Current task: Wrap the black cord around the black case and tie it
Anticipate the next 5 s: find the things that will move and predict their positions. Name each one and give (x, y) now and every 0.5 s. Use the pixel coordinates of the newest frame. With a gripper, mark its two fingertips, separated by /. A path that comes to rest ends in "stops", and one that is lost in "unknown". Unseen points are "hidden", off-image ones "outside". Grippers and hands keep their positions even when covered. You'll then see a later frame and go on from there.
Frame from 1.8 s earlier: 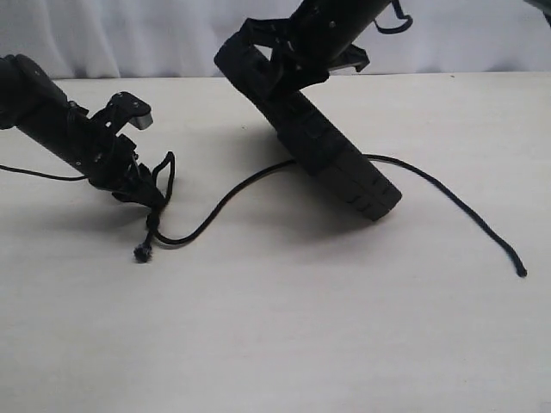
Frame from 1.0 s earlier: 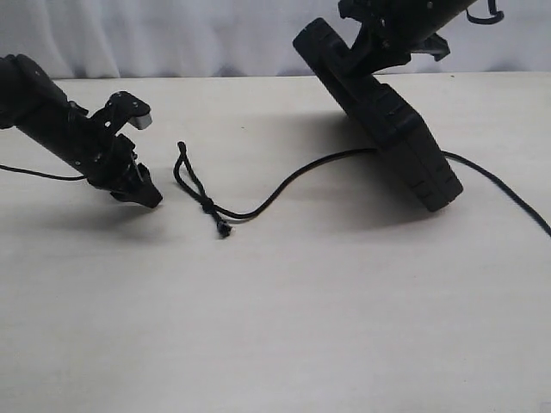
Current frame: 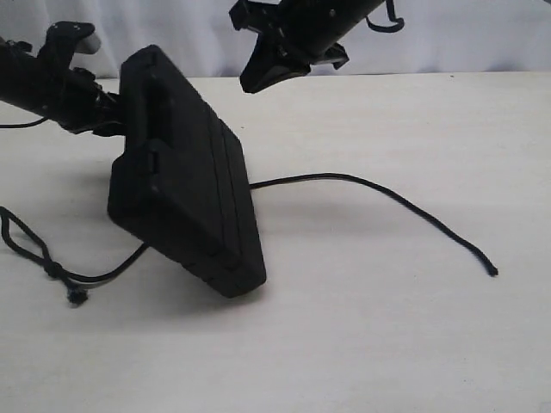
black plastic case: (184, 179) (233, 172) (230, 172) stops
black cord with a loop: (232, 219) (228, 219) (228, 219) (228, 219) (228, 219) (228, 219) (228, 219) (228, 219) (230, 218) (235, 213) (245, 202)
robot's left gripper: (129, 129)/(147, 134) (198, 131)/(213, 135) (196, 138)/(211, 144) (180, 132)/(195, 140) (145, 142)/(161, 150) (16, 189)/(43, 192) (55, 210)/(59, 231) (74, 249)/(56, 275) (55, 257)/(38, 281) (84, 204)/(88, 212) (85, 183)/(109, 182)
robot's right gripper: (241, 87)/(243, 88) (256, 117)/(259, 117) (263, 111)/(283, 107) (242, 114)/(262, 110) (255, 117)/(275, 111) (271, 119)/(291, 113) (275, 118)/(295, 111) (279, 112)/(299, 105) stops

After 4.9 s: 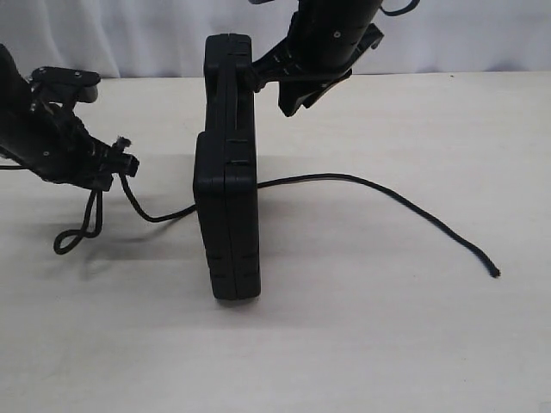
black plastic case: (227, 172) (227, 172) (227, 172) (227, 172) (227, 172) (227, 172) (227, 172) (227, 172) (227, 172) (242, 171) (239, 171)
black cord with a loop: (245, 202) (244, 202) (242, 202) (241, 202) (242, 199) (247, 191) (254, 182) (256, 179) (258, 177) (257, 173) (251, 169)
robot's left gripper: (96, 183)/(109, 185) (37, 205)/(72, 212) (64, 226)/(94, 203) (54, 210)/(73, 192) (67, 202)/(78, 193) (79, 178)/(81, 178) (109, 160)/(110, 162) (114, 138)/(115, 140) (115, 139)/(115, 141) (106, 113)/(106, 116) (92, 101)/(92, 104)
robot's right gripper: (280, 112)/(300, 104) (280, 112)/(299, 105) (279, 112)/(299, 105) (279, 112)/(299, 105) (279, 112)/(299, 105) (279, 112)/(299, 105) (279, 112)/(299, 104) (283, 112)/(303, 104) (284, 111)/(304, 104) (283, 111)/(303, 104) (221, 126)/(241, 122)

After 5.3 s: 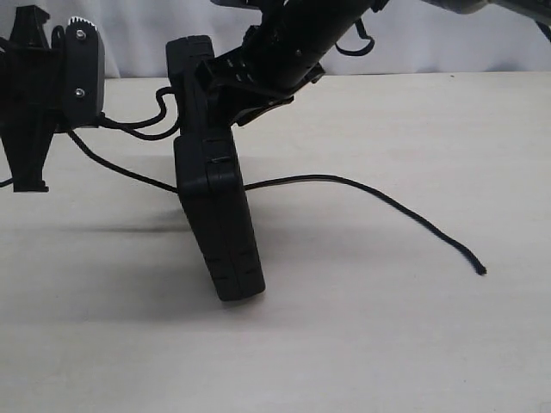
black plastic case: (214, 171) (217, 171) (207, 171) (207, 171) (208, 172) (208, 172) (207, 172) (204, 171) (201, 171) (199, 172) (192, 175)
black cord with a loop: (243, 172) (241, 175) (226, 176) (232, 181) (231, 178) (234, 171) (239, 176) (226, 173) (226, 176) (229, 180) (228, 182)
robot's left gripper: (90, 120)/(90, 123) (88, 130)/(88, 132) (65, 141)/(65, 143) (79, 172)/(80, 175) (80, 143)/(81, 145) (86, 103)/(88, 105) (111, 109)/(113, 110) (84, 66)/(86, 67) (95, 114)/(96, 115) (113, 127)/(115, 128) (113, 135)/(114, 136)
robot's right gripper: (213, 124)/(232, 121) (211, 129)/(231, 127) (193, 132)/(213, 129) (193, 132)/(213, 129) (193, 132)/(213, 129) (193, 132)/(213, 129) (193, 132)/(213, 129) (193, 131)/(213, 127) (193, 130)/(213, 128) (191, 130)/(215, 127) (185, 135)/(225, 130)

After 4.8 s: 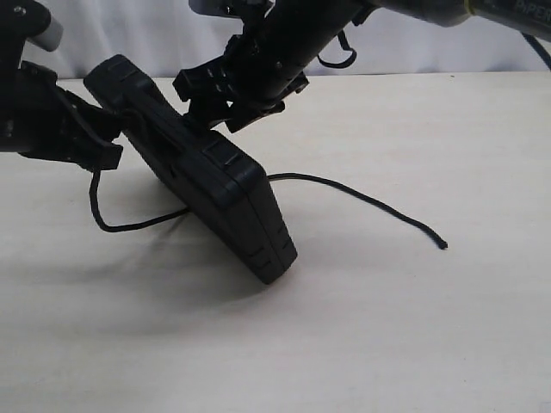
black plastic case: (198, 172) (183, 178) (176, 181) (176, 181) (176, 181) (179, 180) (181, 200) (183, 244) (193, 246) stops
black cord with a loop: (231, 182) (225, 181) (222, 181) (222, 181) (221, 181) (222, 177) (222, 173) (216, 181) (226, 188) (231, 191) (234, 190)
robot's left gripper: (118, 125)/(119, 126) (117, 147)/(119, 148) (119, 151)/(121, 152) (119, 151)/(121, 152) (119, 151)/(121, 152) (110, 154)/(144, 173) (88, 111)/(127, 134) (115, 160)/(134, 174) (127, 167)/(148, 186) (179, 163)/(193, 186) (185, 170)/(190, 177)
robot's right gripper: (185, 134)/(224, 128) (183, 119)/(224, 114) (182, 110)/(224, 104) (185, 105)/(225, 95) (150, 113)/(176, 103) (167, 102)/(171, 100) (170, 33)/(174, 32) (171, 51)/(175, 49) (192, 106)/(196, 104) (200, 94)/(204, 92) (202, 110)/(230, 88)

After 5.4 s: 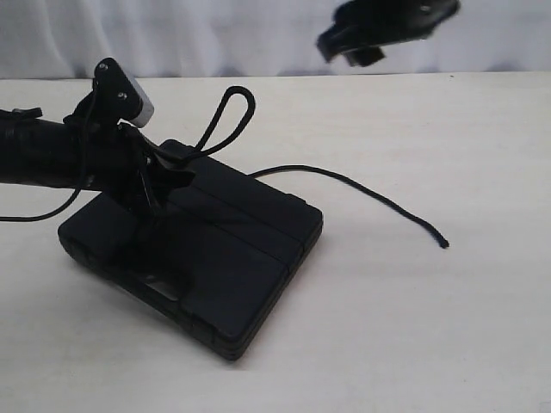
black cord with a loop: (237, 189) (238, 189) (236, 188) (224, 184) (205, 196) (209, 202) (205, 193) (202, 194) (208, 195) (218, 196) (220, 196)
robot's left gripper: (185, 170)/(190, 177) (189, 171)/(193, 179) (195, 173)/(200, 180) (197, 188)/(201, 196) (171, 198)/(173, 208) (187, 195)/(187, 206) (166, 165)/(169, 175) (161, 165)/(163, 175) (179, 185)/(181, 195) (190, 180)/(192, 189) (190, 180)/(192, 189)
robot's right gripper: (349, 59)/(400, 31) (415, 190)/(454, 179) (406, 219)/(411, 216) (327, 204)/(330, 205) (266, 142)/(267, 144) (248, 151)/(250, 153) (236, 167)/(238, 169) (230, 177)/(244, 189) (241, 162)/(261, 168) (237, 223)/(246, 192) (230, 239)/(229, 199)

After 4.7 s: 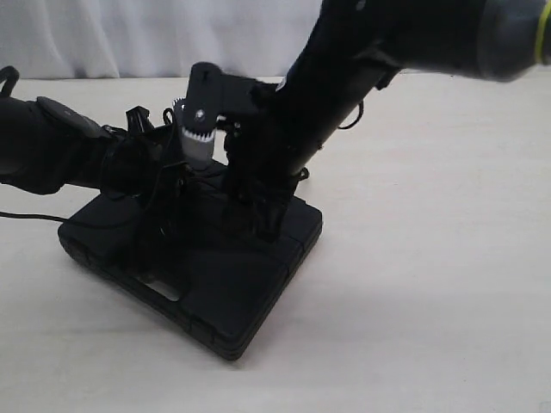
black cord with a loop: (220, 196) (220, 196) (220, 196) (223, 194) (226, 197) (227, 200) (227, 200) (227, 200) (224, 200) (219, 195) (223, 213)
robot's left gripper: (190, 180)/(192, 189) (190, 180)/(192, 189) (190, 181)/(193, 190) (191, 182)/(194, 191) (196, 182)/(199, 191) (198, 177)/(207, 201) (200, 178)/(209, 203) (201, 179)/(210, 203) (201, 179)/(210, 203) (188, 146)/(211, 199) (180, 147)/(201, 204)
robot's right gripper: (221, 237)/(225, 197) (221, 220)/(222, 183) (219, 170)/(219, 166) (184, 11)/(186, 5) outside (241, 172)/(251, 119) (245, 269)/(238, 215) (233, 242)/(232, 237) (217, 161)/(217, 156) (192, 80)/(193, 74) outside

